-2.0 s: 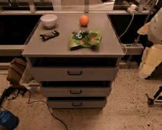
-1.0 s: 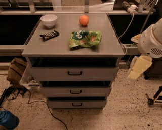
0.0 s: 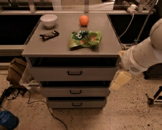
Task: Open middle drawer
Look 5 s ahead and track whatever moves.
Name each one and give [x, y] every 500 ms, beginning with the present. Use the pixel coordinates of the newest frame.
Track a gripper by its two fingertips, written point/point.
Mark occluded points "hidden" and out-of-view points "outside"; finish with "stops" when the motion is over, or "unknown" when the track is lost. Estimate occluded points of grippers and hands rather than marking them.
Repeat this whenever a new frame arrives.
robot gripper: [119, 53]/[112, 90] [111, 59]/[104, 94] [108, 62]/[102, 97] [104, 71]/[96, 104] [102, 73]/[93, 106] [95, 83]/[86, 114] [89, 89]/[80, 120] [88, 90]/[78, 119] [87, 91]/[76, 116] [88, 90]/[76, 114] [89, 87]/[77, 109]

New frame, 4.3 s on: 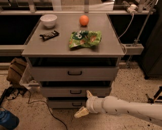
robot gripper: [87, 91]/[76, 116] [88, 88]/[77, 111] [88, 86]/[77, 107] [87, 84]/[76, 105] [86, 83]/[75, 104] [85, 82]/[75, 103] [85, 82]/[75, 103] [86, 83]/[74, 104] [85, 85]/[74, 106] [85, 86]/[74, 107] [83, 87]/[73, 109]

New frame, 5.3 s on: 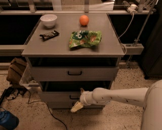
grey drawer with black handle: [76, 93] [76, 93] [76, 93] [76, 92] [76, 92] [76, 93] [75, 95] [75, 97] [75, 98] [75, 102] [75, 103]
robot gripper: [81, 89]/[72, 111] [81, 92]/[72, 116] [82, 89]/[73, 113] [83, 85]/[74, 107] [83, 85]/[74, 106] [82, 88]/[73, 109] [79, 94]/[72, 117] [79, 97]/[72, 121] [79, 99]/[72, 125] [80, 108]/[72, 129] [80, 109]/[73, 129]

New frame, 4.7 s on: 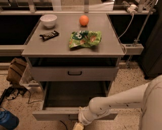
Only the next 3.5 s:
grey drawer with black handle: [75, 102] [75, 103] [75, 105] [75, 106] [75, 108] stops
robot gripper: [80, 108]/[72, 129] [81, 110]/[73, 129] [81, 113]/[73, 129] [81, 116]/[73, 129] [82, 119]/[74, 129] [82, 119]/[75, 129] [92, 113]/[84, 129] [110, 106]/[97, 129]

